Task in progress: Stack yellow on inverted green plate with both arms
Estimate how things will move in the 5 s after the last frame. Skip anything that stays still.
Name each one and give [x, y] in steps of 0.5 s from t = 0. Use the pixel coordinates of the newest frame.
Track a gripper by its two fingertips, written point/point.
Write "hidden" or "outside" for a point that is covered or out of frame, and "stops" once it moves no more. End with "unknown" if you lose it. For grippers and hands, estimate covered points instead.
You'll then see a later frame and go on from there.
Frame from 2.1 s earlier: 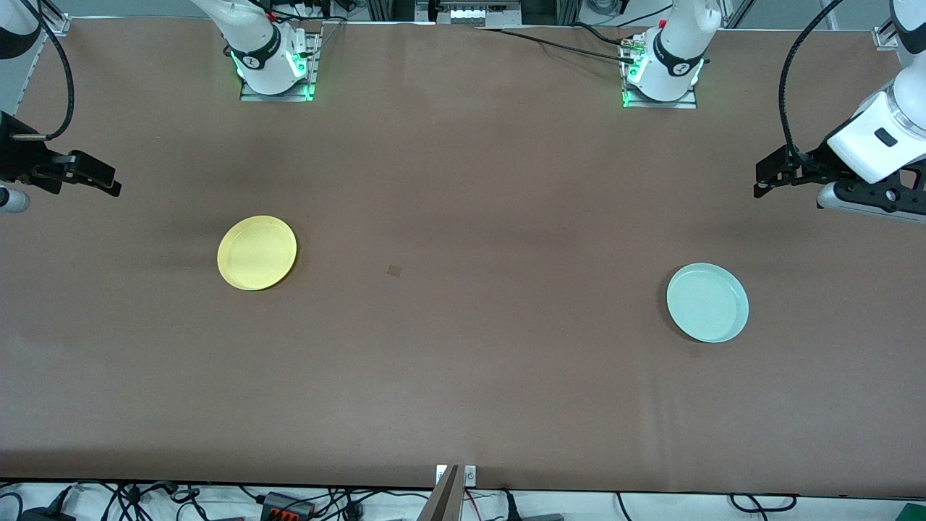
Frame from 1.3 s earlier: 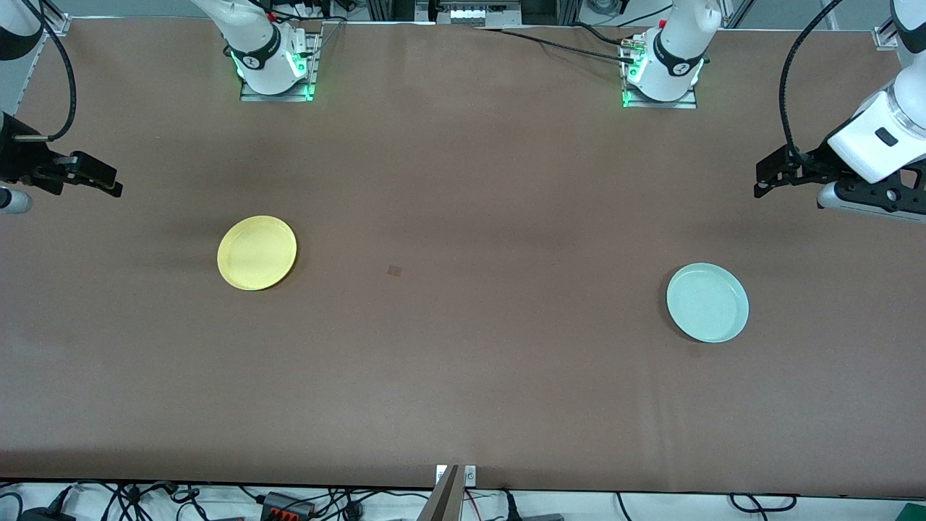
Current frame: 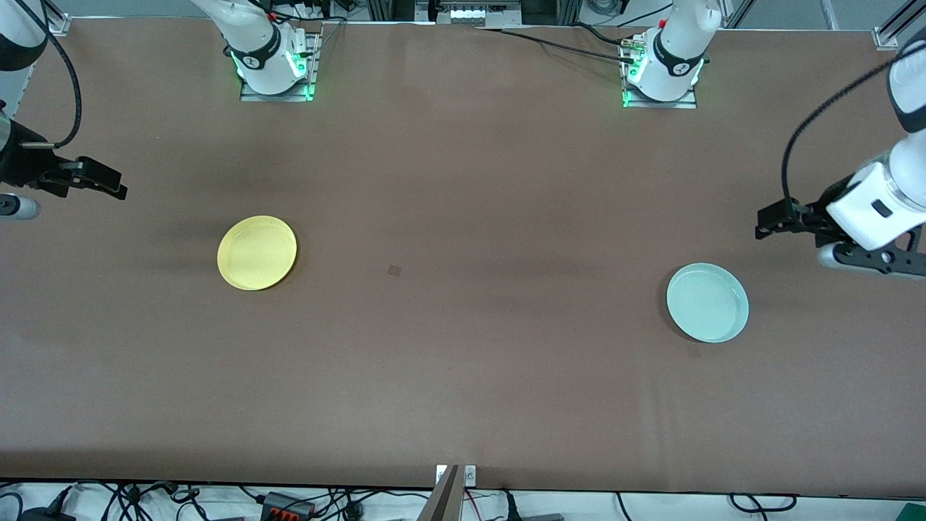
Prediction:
pale green plate: [708, 302] [708, 302] [708, 302] [708, 302] [707, 302] [706, 303] [701, 307] [661, 301] [621, 295] [587, 280] [567, 272]
robot's left gripper: [758, 233]/[813, 241] [781, 262]/[829, 263] [754, 289]/[792, 291] [737, 303]/[769, 308] [733, 302]/[750, 305] [740, 304]/[741, 305] [751, 316]/[752, 316] [730, 310]/[732, 310] [663, 276]/[664, 276] [612, 260]/[613, 259] [589, 251]/[590, 250]
robot's right gripper: [68, 192]/[121, 194] [75, 198]/[127, 200] [71, 194]/[124, 196] [72, 194]/[126, 196] [80, 190]/[133, 191] [98, 193]/[148, 195] [122, 210]/[168, 211] [159, 224]/[200, 225] [180, 235]/[213, 243] [201, 244]/[226, 251] [213, 246]/[226, 249]

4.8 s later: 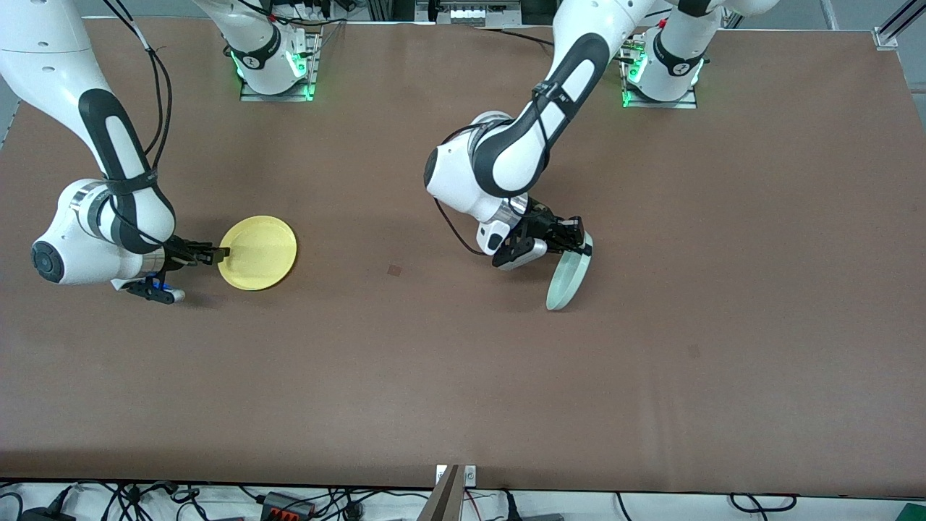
yellow plate: [258, 252] [258, 254] [258, 256] [269, 259] [281, 261] [331, 263] [397, 263] [455, 263] [512, 262] stops
pale green plate: [569, 272] [566, 272] [562, 272] [544, 273] [526, 273] stops
robot's left gripper: [589, 252]/[590, 251] [588, 251]/[589, 251] [571, 252]/[578, 248] [504, 256]/[536, 246] [460, 251]/[498, 241] [494, 266]/[537, 255] [601, 278]/[652, 278] [684, 268]/[736, 275] [760, 207]/[819, 216] [774, 206]/[833, 213] [766, 197]/[824, 205]
robot's right gripper: [209, 246]/[226, 250] [218, 246]/[225, 248] [222, 247]/[224, 248] [205, 251]/[206, 251] [235, 253]/[235, 253] [276, 250]/[277, 250] [372, 256]/[373, 256] [452, 251]/[453, 251] [472, 250]/[473, 250] [479, 255]/[479, 255] [483, 255]/[483, 255]

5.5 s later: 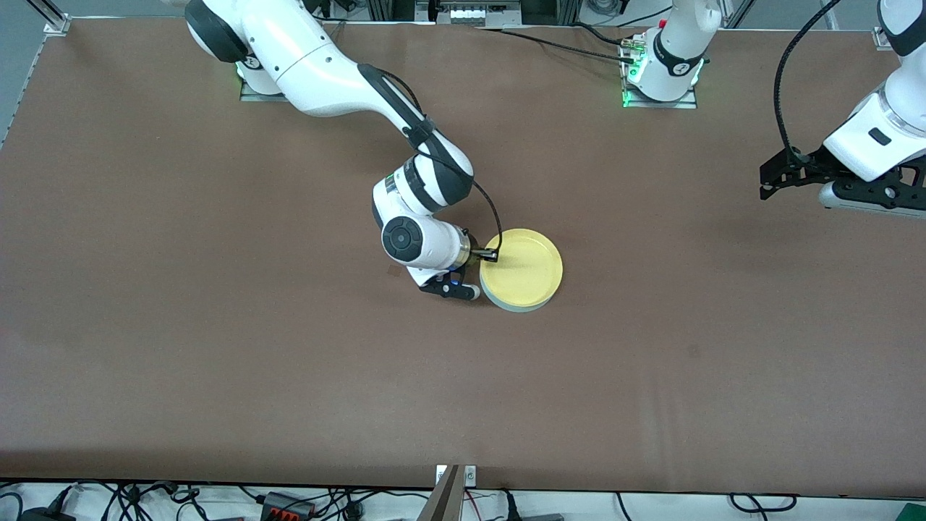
robot's right gripper: [482, 254]/[484, 255] [461, 260]/[489, 265] [359, 266]/[403, 271] [222, 274]/[272, 280] [168, 271]/[219, 282] [116, 260]/[168, 273] [51, 249]/[107, 258] [34, 246]/[92, 251] [40, 228]/[98, 233] [56, 201]/[112, 206] [55, 199]/[111, 203]

